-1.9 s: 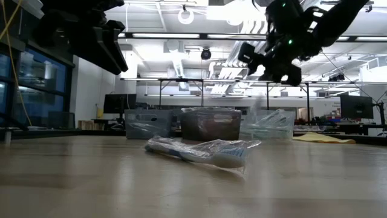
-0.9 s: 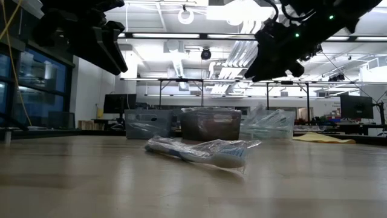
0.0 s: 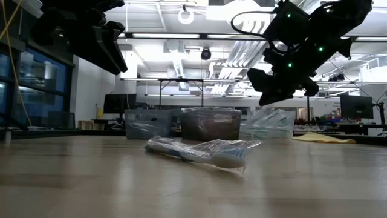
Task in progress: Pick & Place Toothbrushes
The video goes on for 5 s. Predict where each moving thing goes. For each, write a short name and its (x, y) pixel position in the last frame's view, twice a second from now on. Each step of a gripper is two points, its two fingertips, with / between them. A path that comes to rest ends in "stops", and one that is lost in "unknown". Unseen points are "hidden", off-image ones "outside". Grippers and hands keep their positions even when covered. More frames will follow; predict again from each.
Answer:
plastic-wrapped blue and white toothbrush: (198, 153) (198, 153) (198, 153) (192, 152) (186, 151) (180, 147) (173, 142) (170, 129) (171, 103) (171, 79) (175, 53)
robot's left gripper: (127, 70)/(120, 72) (126, 71)/(120, 73) (127, 66)/(116, 67) (154, 112)/(135, 114) (171, 150)/(141, 155) (157, 160)/(144, 162) (147, 156)/(145, 157) (143, 137)/(142, 138) (152, 109)/(151, 109) (160, 85)/(159, 85) (164, 66)/(163, 66)
robot's right gripper: (260, 105)/(260, 105) (268, 109)/(268, 109) (259, 87)/(264, 89) (260, 61)/(267, 73) (262, 50)/(268, 65) (266, 52)/(270, 68) (274, 51)/(275, 67) (284, 35)/(283, 56) (277, 54)/(277, 71) (269, 59)/(270, 76) (258, 56)/(262, 73)

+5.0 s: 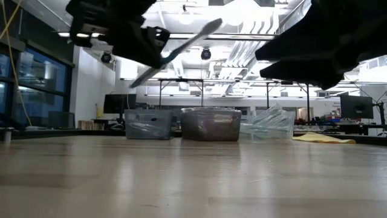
plastic-wrapped blue and white toothbrush: (175, 53) (175, 46) (174, 39) (174, 39) (158, 77) (151, 98) (151, 105) (151, 111) (149, 122) stops
robot's left gripper: (164, 66)/(163, 66) (165, 61)/(164, 61) (174, 38)/(173, 38) (174, 50)/(173, 49) (151, 84)/(151, 84) (149, 100)/(150, 100) (143, 110)/(143, 110) (150, 113)/(150, 113) (151, 120)/(157, 118) (154, 97)/(160, 94) (147, 67)/(152, 62)
robot's right gripper: (258, 56)/(262, 73) (255, 49)/(259, 67) (209, 39)/(222, 51) (184, 10)/(197, 24) (221, 22)/(236, 25) (246, 6)/(261, 9) (248, 2)/(263, 7) (248, 2)/(263, 7) (248, 6)/(263, 10) outside (241, 32)/(247, 38)

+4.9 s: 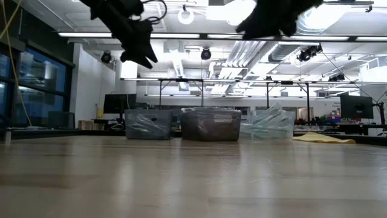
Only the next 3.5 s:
robot's left gripper: (151, 68)/(156, 63) (128, 68)/(131, 62) (117, 43)/(114, 34) (101, 49)/(93, 40) (102, 70)/(98, 64) (103, 66)/(98, 62) (103, 72)/(97, 69) (104, 68)/(98, 65)
robot's right gripper: (235, 27)/(241, 34) (267, 30)/(267, 42) (286, 27)/(282, 41) (287, 46)/(286, 59) (293, 56)/(292, 67) (293, 63)/(292, 72) stops

